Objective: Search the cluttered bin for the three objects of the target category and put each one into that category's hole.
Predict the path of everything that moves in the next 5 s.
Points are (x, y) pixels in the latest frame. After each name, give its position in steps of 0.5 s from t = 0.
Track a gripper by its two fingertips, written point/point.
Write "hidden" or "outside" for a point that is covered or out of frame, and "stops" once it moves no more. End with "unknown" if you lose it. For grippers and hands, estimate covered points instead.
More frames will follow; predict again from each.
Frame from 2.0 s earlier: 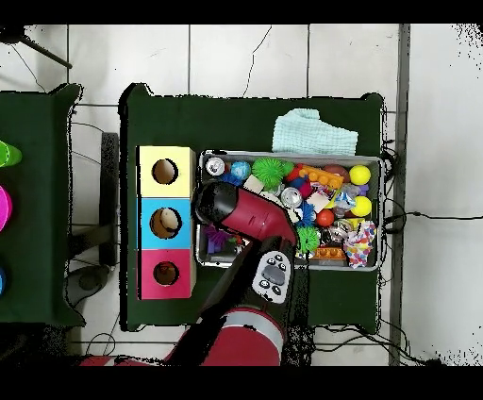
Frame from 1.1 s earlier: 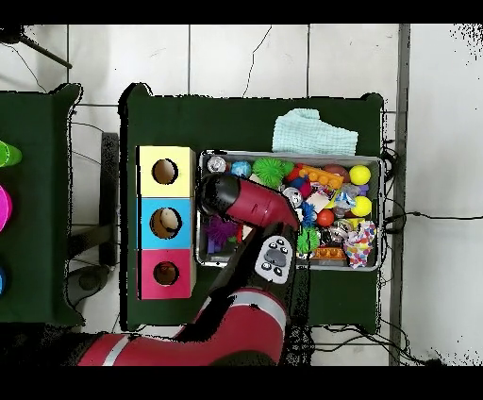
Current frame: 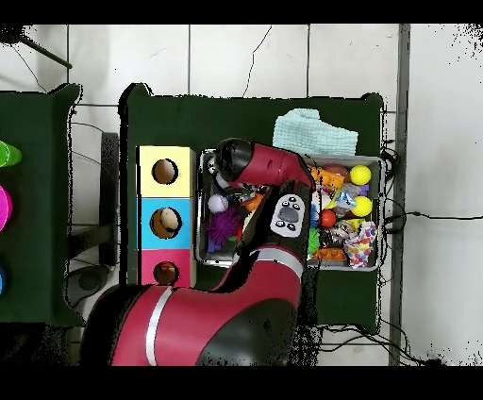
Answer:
gripper: (245, 197)/(245, 198) (245, 197)/(246, 198) (247, 199)/(248, 200) (254, 181)/(254, 183) (248, 176)/(249, 178) (231, 202)/(232, 204) (218, 230)/(219, 231) (216, 246)/(216, 247) (195, 248)/(195, 250) (156, 252)/(157, 253) (158, 260)/(159, 262)

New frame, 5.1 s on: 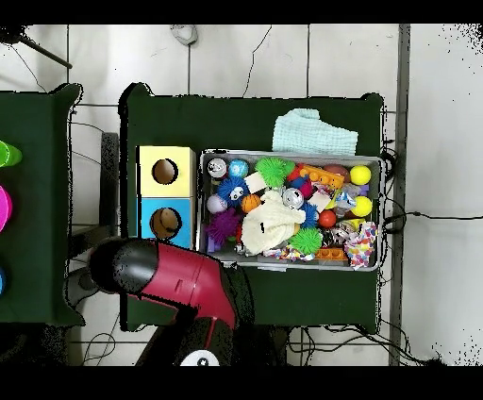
small brown plush animal with string loop: hidden (171, 261) (172, 275) (175, 285) (173, 290) (161, 297) (154, 299) (157, 295) stops
gripper: (163, 262)/(163, 263) (172, 271)/(173, 273) (170, 285)/(170, 286) (174, 298)/(174, 299) (173, 299)/(173, 301) (158, 306)/(159, 308) (153, 308)/(154, 310) (156, 302)/(156, 304) (154, 298)/(154, 300) stops

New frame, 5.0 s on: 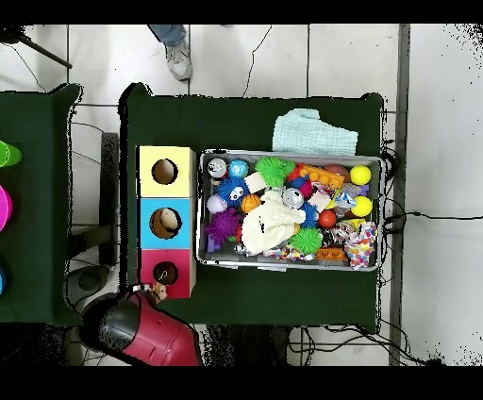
small brown plush animal with string loop: (157, 293) (157, 296) (159, 299) (163, 291) (168, 280) (168, 275) (162, 274) (157, 271) (156, 267) stops
gripper: (153, 299)/(153, 300) (154, 303)/(154, 304) (156, 310)/(156, 312) (159, 300)/(159, 301) (167, 288)/(167, 289) (167, 285)/(168, 287) (159, 283)/(159, 285) (155, 281)/(155, 283) (154, 273)/(154, 275) stops

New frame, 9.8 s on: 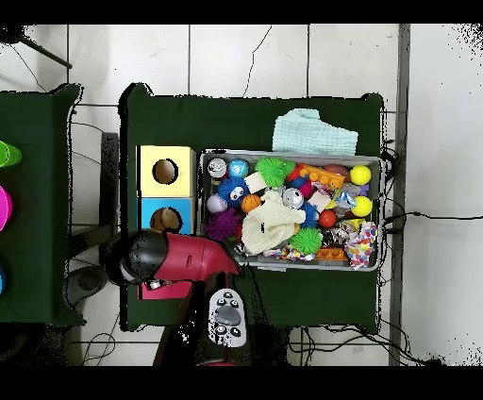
gripper: (157, 271)/(158, 273) (158, 271)/(163, 279) (164, 266)/(171, 279) (165, 264)/(172, 278) (166, 262)/(173, 274) (169, 264)/(170, 264) stops

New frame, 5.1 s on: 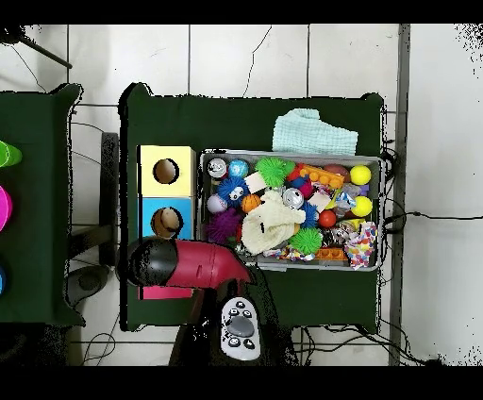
small brown plush animal with string loop: hidden hidden (171, 254) (171, 255) (171, 256) (172, 257) (172, 258) (173, 259) (177, 264) (178, 266) (173, 272)
gripper: (170, 264)/(170, 265) (170, 264)/(170, 265) (170, 264)/(170, 265) (170, 264)/(170, 265) (170, 264)/(170, 265) (170, 264)/(170, 265) (170, 264)/(170, 265) (171, 265)/(171, 265) (177, 272)/(177, 273) (177, 275)/(178, 275) (172, 279)/(172, 280)

